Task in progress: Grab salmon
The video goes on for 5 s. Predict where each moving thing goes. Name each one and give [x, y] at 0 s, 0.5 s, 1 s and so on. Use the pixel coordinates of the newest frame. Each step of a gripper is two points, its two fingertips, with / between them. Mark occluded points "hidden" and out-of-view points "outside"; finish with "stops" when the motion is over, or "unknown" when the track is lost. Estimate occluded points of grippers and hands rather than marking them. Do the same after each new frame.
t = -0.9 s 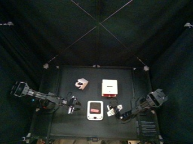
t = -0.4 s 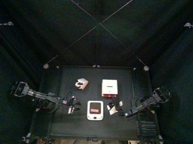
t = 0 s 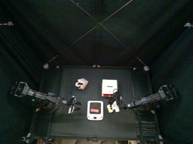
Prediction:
left gripper: [81, 109]/[82, 106] [82, 105]/[82, 101] [80, 98]/[81, 95] [79, 98]/[80, 95] [80, 101]/[80, 98] [80, 103]/[81, 99] stops
right gripper: [108, 103]/[109, 100] [106, 102]/[106, 99] [104, 99]/[105, 97] [105, 103]/[105, 100] [102, 109]/[101, 106] [98, 111]/[97, 108] [98, 108]/[98, 105] [98, 107]/[98, 104] [97, 108]/[97, 105] [96, 109]/[96, 105] [95, 110]/[96, 106]

